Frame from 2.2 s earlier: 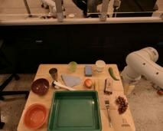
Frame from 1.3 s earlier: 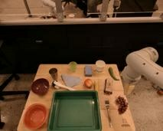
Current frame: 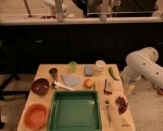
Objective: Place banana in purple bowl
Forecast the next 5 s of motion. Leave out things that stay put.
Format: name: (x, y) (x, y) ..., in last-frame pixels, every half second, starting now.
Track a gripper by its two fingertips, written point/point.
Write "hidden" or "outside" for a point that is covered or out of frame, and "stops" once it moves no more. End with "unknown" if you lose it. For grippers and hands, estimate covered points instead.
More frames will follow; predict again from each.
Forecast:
robot's right gripper: (125, 94)/(120, 76) (124, 94)/(118, 76) (121, 94)/(114, 76) (117, 93)/(109, 76) (111, 89)/(103, 74) (106, 88)/(97, 74) (103, 88)/(94, 75) (100, 87)/(92, 75) stops

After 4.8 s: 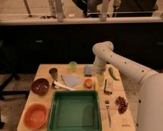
robot's right gripper: (100, 86)/(91, 75) (100, 86)/(91, 75) (101, 85)/(92, 74) (102, 86)/(93, 75) (103, 86)/(93, 76) (103, 87)/(93, 77) (103, 87)/(91, 79) (103, 88)/(90, 81) (103, 89)/(91, 80) (103, 90)/(92, 81) (102, 91)/(92, 82)

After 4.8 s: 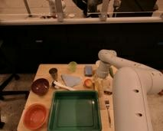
small yellow banana: (97, 85) (97, 85) (97, 86) (97, 86) (97, 86) (97, 86) (97, 85) (96, 84) (94, 83) (92, 82) (90, 82)
robot's right gripper: (103, 91)/(92, 81) (102, 91)/(92, 82) (102, 91)/(92, 82) (99, 90)/(93, 85) (96, 87)/(96, 87) (96, 87)/(95, 86) (96, 85)/(95, 85) (95, 83)/(94, 83) (94, 80)/(93, 80) (92, 77)/(92, 77) (90, 75)/(89, 75)

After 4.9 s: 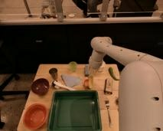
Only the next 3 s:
small yellow banana: (91, 82) (86, 82) (83, 82) (82, 82) (80, 82) (71, 81) (67, 81)
robot's right gripper: (90, 76)/(90, 75) (85, 75)/(85, 74) (83, 75)/(82, 75) (83, 75)/(82, 75) (81, 76)/(80, 75) (71, 75)/(70, 74) (65, 76)/(65, 75)

